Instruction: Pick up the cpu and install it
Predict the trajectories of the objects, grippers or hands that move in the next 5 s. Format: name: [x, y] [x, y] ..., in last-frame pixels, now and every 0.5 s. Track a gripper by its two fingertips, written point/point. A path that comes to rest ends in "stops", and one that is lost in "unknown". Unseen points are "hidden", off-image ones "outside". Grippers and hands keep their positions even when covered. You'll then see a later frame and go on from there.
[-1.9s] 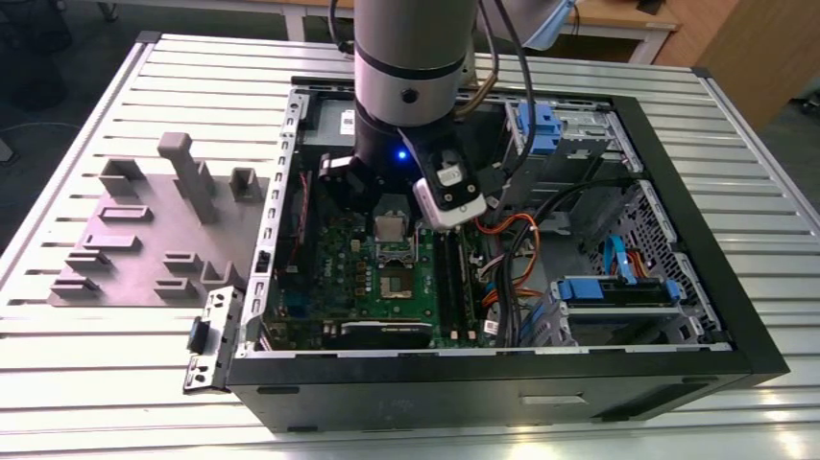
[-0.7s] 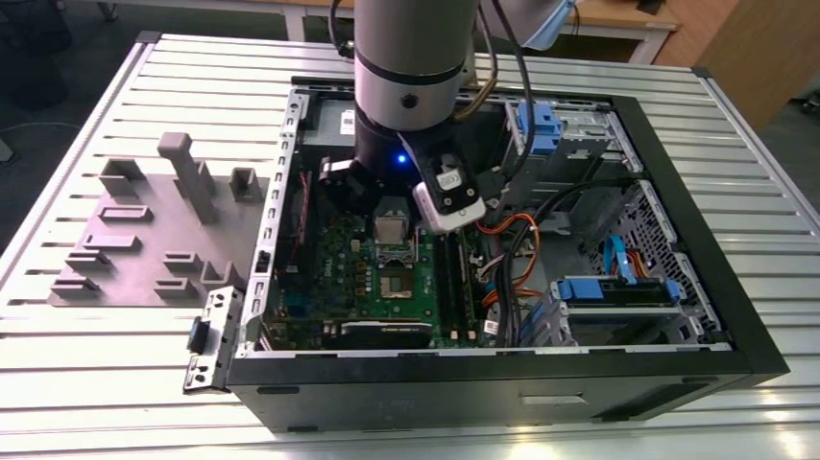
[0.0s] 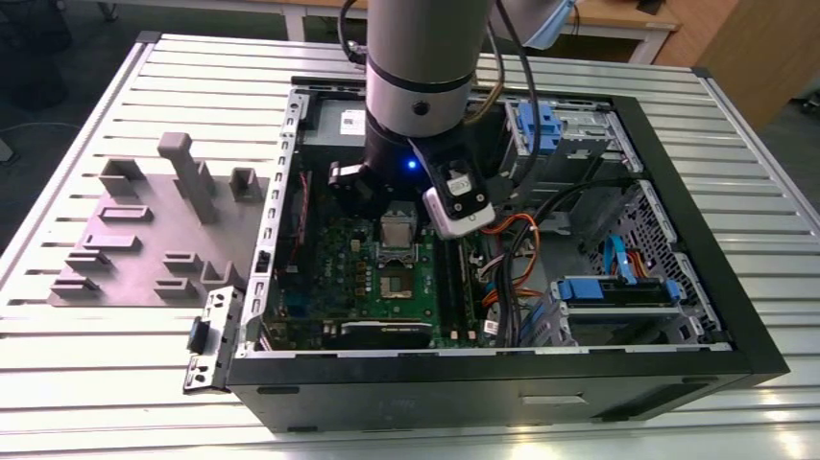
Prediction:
square silver CPU: [396, 234] [398, 235] [398, 235] [398, 235] [399, 242] [400, 249] [401, 257] [401, 264] [401, 269] [400, 275] [399, 278]
gripper: [418, 239]/[384, 238] [419, 240]/[386, 239] [419, 240]/[386, 239] [419, 240]/[386, 239] [422, 243]/[389, 242] [422, 251]/[389, 250] [423, 263]/[390, 262] [423, 267]/[391, 267] [423, 274]/[391, 275] [422, 280]/[390, 280] [420, 283]/[389, 283]

